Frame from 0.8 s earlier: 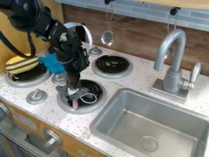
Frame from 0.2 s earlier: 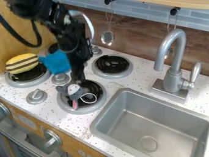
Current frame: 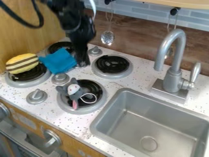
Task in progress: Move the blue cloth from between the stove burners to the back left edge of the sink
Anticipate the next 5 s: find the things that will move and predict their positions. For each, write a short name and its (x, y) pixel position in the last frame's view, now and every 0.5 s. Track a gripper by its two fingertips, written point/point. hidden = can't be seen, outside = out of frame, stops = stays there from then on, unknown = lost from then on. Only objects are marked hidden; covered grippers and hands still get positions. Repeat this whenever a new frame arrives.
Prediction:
blue cloth: (59, 61) (59, 61) (59, 61) (59, 61) (59, 61) (59, 61) (59, 61) (60, 63) (59, 67) (60, 65) (63, 64)
black robot gripper: (81, 67)/(87, 64) (83, 60)/(89, 57) (80, 54)/(86, 52) (70, 52)/(74, 49) (61, 53)/(64, 50) (56, 58)/(60, 56) (56, 64)/(59, 61) (54, 70)/(58, 67) (53, 74)/(57, 71) (54, 73)/(58, 70) (56, 71)/(60, 69)

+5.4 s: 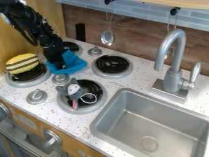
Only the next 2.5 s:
blue cloth: (66, 63) (80, 67) (89, 67) (99, 71) (109, 77) (117, 82)
black robot gripper: (59, 70)/(63, 67) (77, 77)/(81, 74) (88, 76)/(91, 73) (97, 79)/(101, 76) (105, 84)/(109, 81) (111, 88)/(116, 85)

